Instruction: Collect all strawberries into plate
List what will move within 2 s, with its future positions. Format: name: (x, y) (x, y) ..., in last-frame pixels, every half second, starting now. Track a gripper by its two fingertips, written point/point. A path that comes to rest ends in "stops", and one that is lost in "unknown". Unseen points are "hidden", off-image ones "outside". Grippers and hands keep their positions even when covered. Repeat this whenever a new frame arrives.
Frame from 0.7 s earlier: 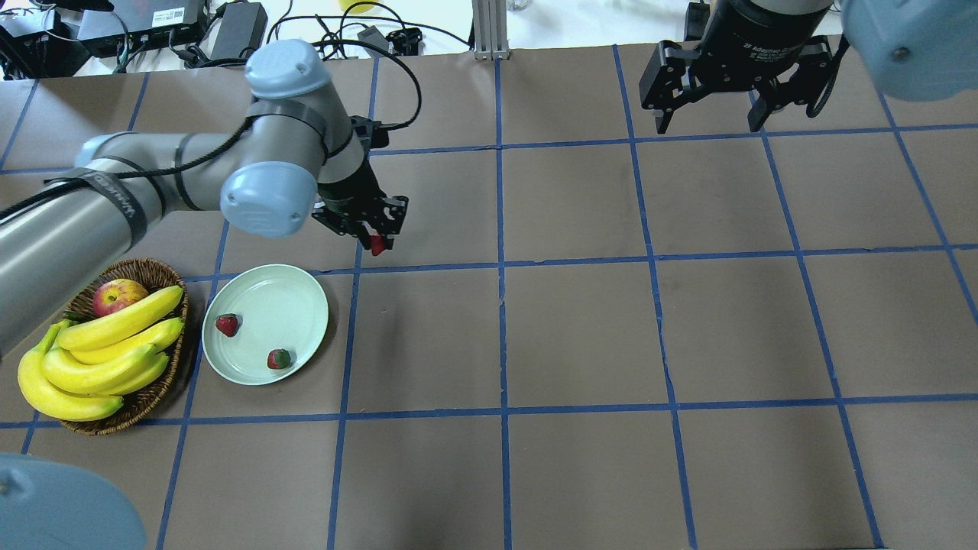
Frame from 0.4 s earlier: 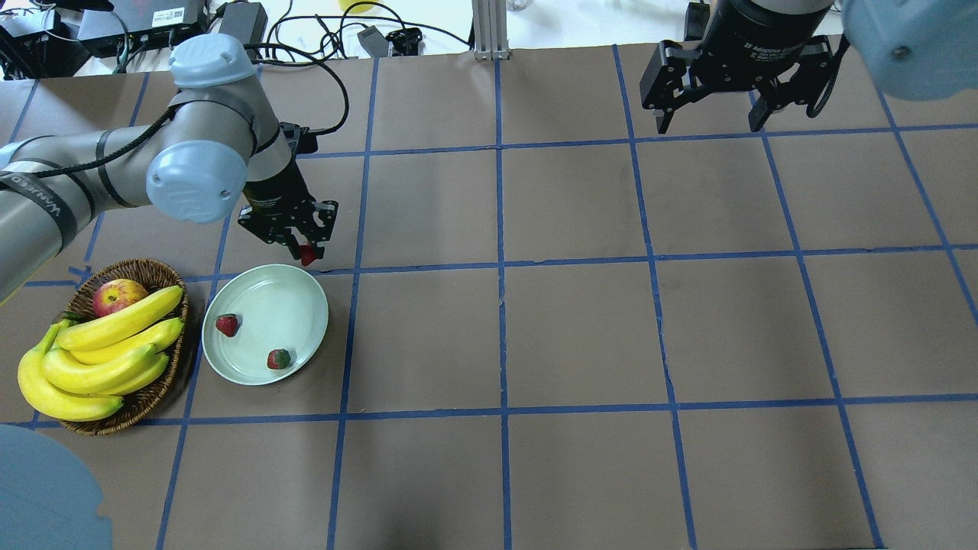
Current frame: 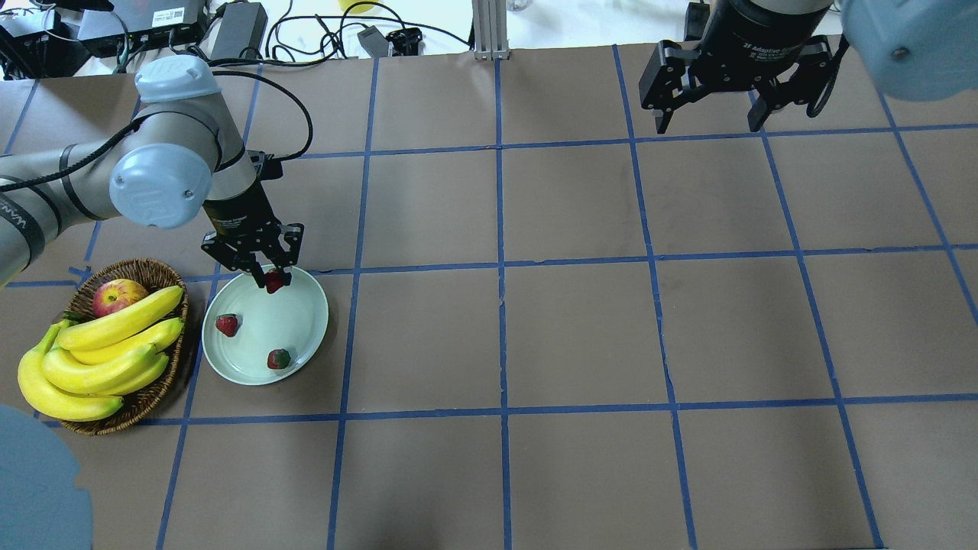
red strawberry: (274, 281) (250, 328) (236, 360) stops
robot's left gripper: (266, 284)/(286, 281) (233, 266)/(292, 258) (199, 201)/(266, 191) (169, 184)/(243, 173) (185, 169)/(262, 159)

